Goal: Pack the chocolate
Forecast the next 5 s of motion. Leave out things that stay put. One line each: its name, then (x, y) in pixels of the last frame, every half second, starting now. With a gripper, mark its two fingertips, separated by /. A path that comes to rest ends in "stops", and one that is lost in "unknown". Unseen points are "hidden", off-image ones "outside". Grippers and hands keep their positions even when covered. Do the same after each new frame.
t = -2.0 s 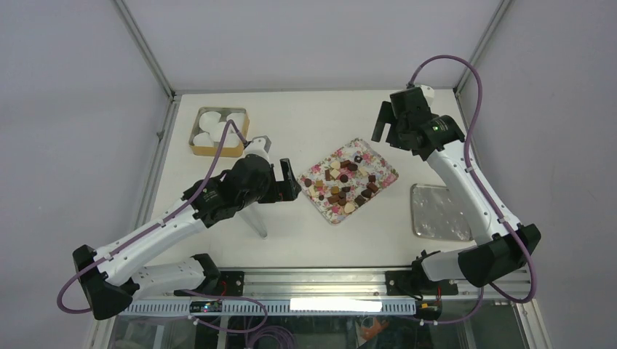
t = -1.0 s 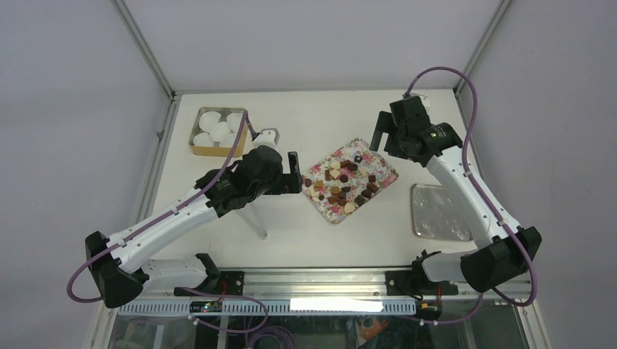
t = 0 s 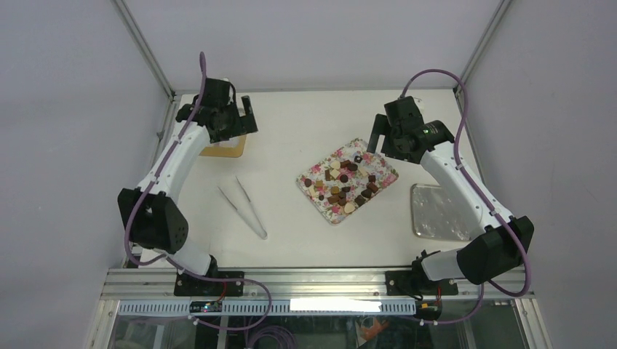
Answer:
gold tin box with white paper cups: (219, 131) (219, 131) (219, 131) (233, 134) (256, 139) (274, 143) stops
robot's left gripper: (227, 138)/(254, 129) (234, 126)/(257, 117) (239, 130)/(262, 121) (258, 133)/(279, 126) (291, 143)/(312, 140) (255, 142)/(283, 136) (237, 221)/(263, 205) (237, 225)/(262, 209) (237, 228)/(258, 214) (238, 219)/(257, 208) (246, 210)/(248, 209)
robot's right gripper: (374, 149)/(404, 156) (374, 148)/(404, 156) (377, 149)/(406, 157) (378, 149)/(408, 158) (381, 153)/(411, 161) (385, 159)/(415, 168) (376, 164)/(406, 173) (374, 165)/(402, 174) stops

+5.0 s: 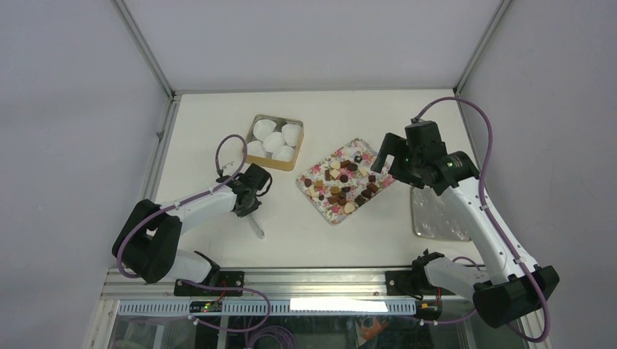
metal tongs: (245, 209) (261, 190) (290, 200) (307, 204) (309, 203) (309, 203) (311, 204) (312, 204) (311, 202) (295, 182) (273, 157)
robot's left gripper: (246, 210)/(248, 209) (260, 188)/(263, 188) (289, 203)/(293, 204) (304, 209)/(309, 209) (306, 212)/(316, 210) (306, 213)/(315, 211) (307, 212)/(317, 211) (309, 213)/(316, 212) (309, 209)/(316, 209) (291, 174)/(298, 173) (258, 142)/(264, 139)
robot's right gripper: (373, 167)/(401, 178) (382, 166)/(412, 176) (391, 161)/(422, 171) stops

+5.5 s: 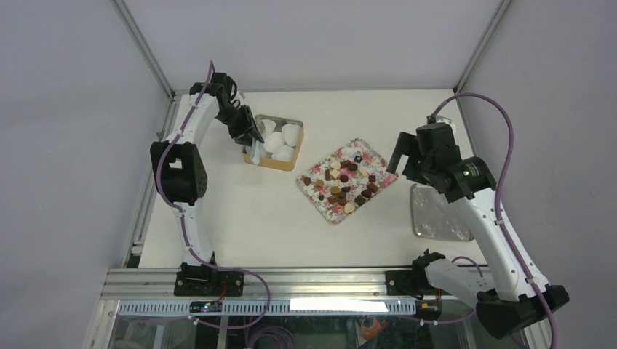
metal tongs: (253, 133) (254, 131) (255, 130) (271, 138) (288, 180) (294, 193) (295, 194) (296, 195) (299, 197) (299, 196) (287, 181)
robot's left gripper: (257, 145)/(262, 142) (258, 142)/(263, 139) (257, 142)/(264, 138) (262, 137)/(270, 134) (284, 192)/(294, 194) (287, 197)/(298, 200) (287, 200)/(300, 203) (289, 199)/(301, 202) (291, 202)/(302, 206) (294, 202)/(300, 204) (296, 195)/(304, 197)

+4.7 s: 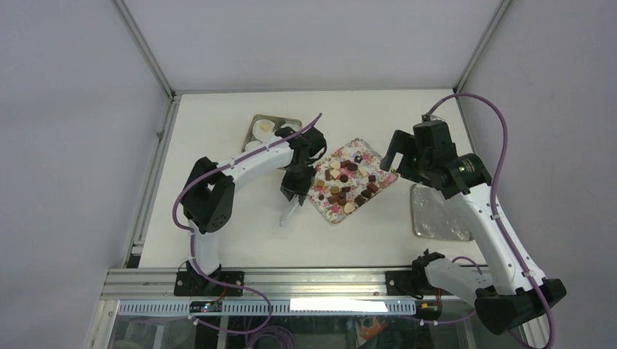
metal tongs: (299, 196) (279, 173) (259, 158) (252, 158) (253, 159) (255, 154) (282, 170) (301, 189) (304, 196) (307, 201) (304, 191)
robot's left gripper: (293, 201)/(301, 204) (293, 187)/(300, 189) (249, 162)/(257, 161) (249, 169)/(256, 167) (248, 169)/(256, 168) (247, 168)/(256, 167) (285, 169)/(294, 170) (296, 195)/(307, 198) (298, 201)/(310, 204) (302, 206)/(310, 209) (304, 198)/(312, 201)

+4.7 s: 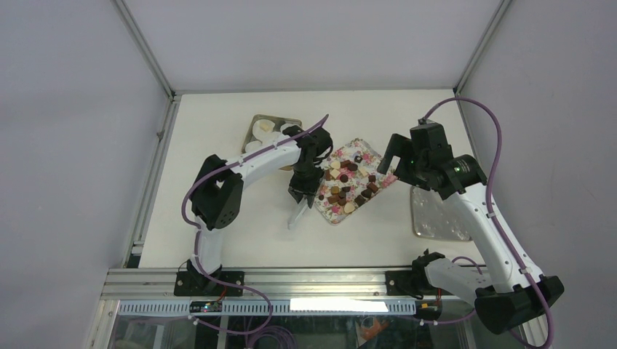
metal tongs: (307, 200) (302, 184) (279, 166) (267, 156) (267, 153) (266, 149) (298, 189) (315, 202) (318, 204) (319, 200) (308, 184)
robot's left gripper: (302, 204)/(310, 206) (297, 188)/(306, 190) (263, 165)/(272, 164) (263, 167)/(271, 166) (263, 164)/(272, 163) (263, 158)/(272, 157) (294, 191)/(304, 193) (308, 205)/(319, 206) (311, 207)/(323, 208) (315, 203)/(322, 204) (307, 195)/(314, 196)

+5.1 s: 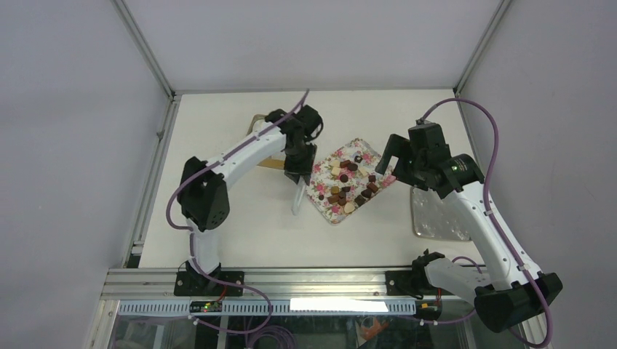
metal tongs: (306, 180) (282, 154) (282, 152) (282, 150) (283, 148) (302, 168) (310, 176) (318, 184) (325, 192) (324, 191) (322, 187)
robot's left gripper: (300, 183)/(307, 183) (278, 158)/(285, 157) (280, 157)/(286, 156) (280, 156)/(287, 155) (280, 155)/(289, 154) (295, 167)/(305, 169) (304, 199)/(317, 202) (310, 198)/(323, 202) (317, 194)/(330, 197) (323, 195)/(325, 195) (317, 187)/(323, 188)

